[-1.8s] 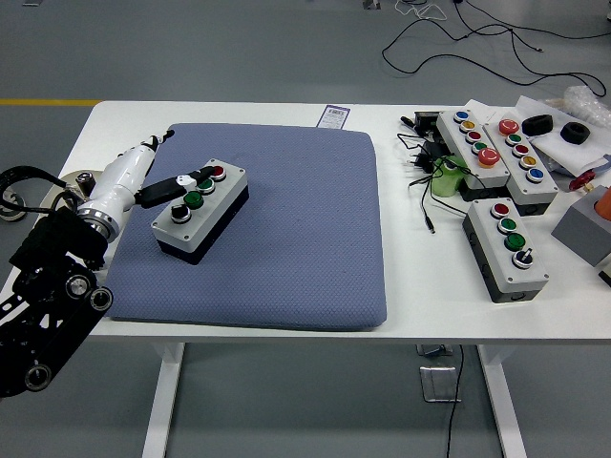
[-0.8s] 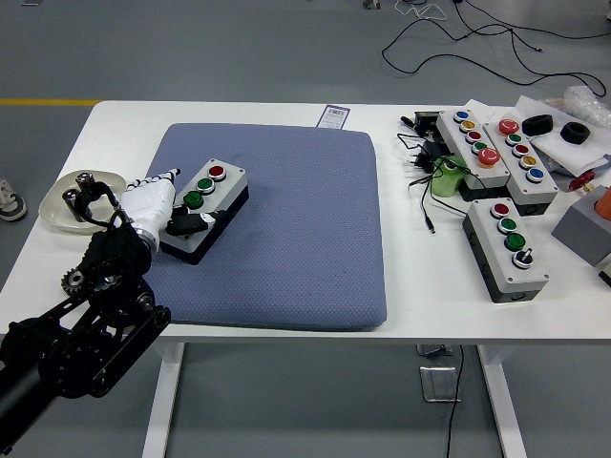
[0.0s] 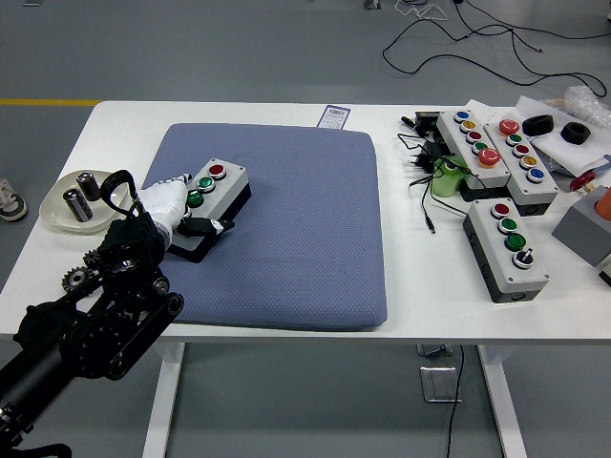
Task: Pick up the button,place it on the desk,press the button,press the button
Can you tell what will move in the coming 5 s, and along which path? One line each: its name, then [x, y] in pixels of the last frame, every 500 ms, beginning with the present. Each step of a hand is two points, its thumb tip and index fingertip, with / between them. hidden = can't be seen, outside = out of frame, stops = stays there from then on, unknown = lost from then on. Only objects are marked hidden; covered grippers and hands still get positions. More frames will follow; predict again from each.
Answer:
grey four-button control box: [202, 210] [204, 213] [205, 210] [216, 202] [238, 203] [258, 219] [244, 233] [224, 240] [215, 246] [210, 251] [211, 250]
white and black robot hand: [233, 224]/[190, 177] [231, 236]/[194, 185] [221, 226]/[187, 183] [226, 222]/[198, 173] [239, 228]/[228, 171] [249, 247]/[261, 184] [235, 259]/[250, 198] [216, 265]/[232, 205] [209, 272]/[224, 212] [205, 277]/[216, 210] [215, 275]/[227, 203]

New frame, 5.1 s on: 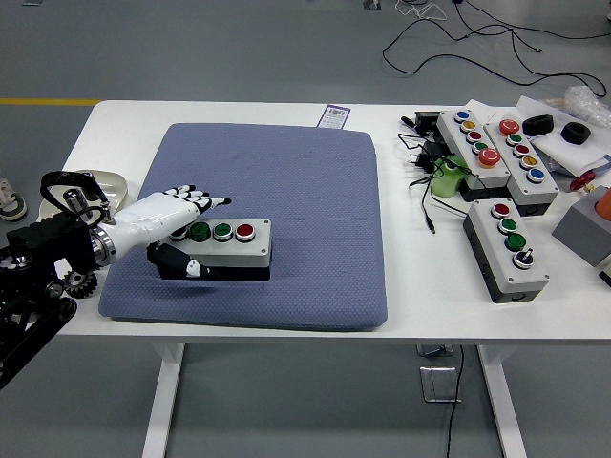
white and black robot hand: [218, 274]/[230, 201] [228, 224]/[222, 153] [240, 205]/[224, 184] [229, 231]/[218, 219] [234, 241]/[225, 230] [241, 249]/[231, 233] [260, 237]/[252, 219] [257, 251]/[247, 232] [254, 245]/[244, 230] [229, 158]/[226, 138] [203, 133]/[208, 117]

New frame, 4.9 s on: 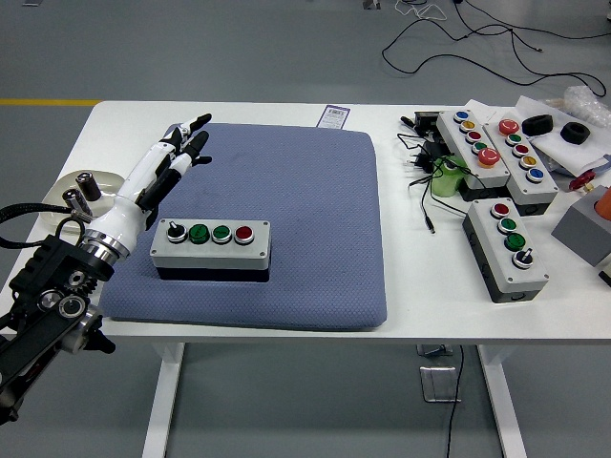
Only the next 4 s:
white and black robot hand: [205, 134]/[210, 116] [193, 129]/[199, 120] [168, 118]/[177, 114] [131, 108]/[148, 106] [113, 117]/[136, 118] [111, 133]/[132, 134] [117, 146]/[137, 148] stops

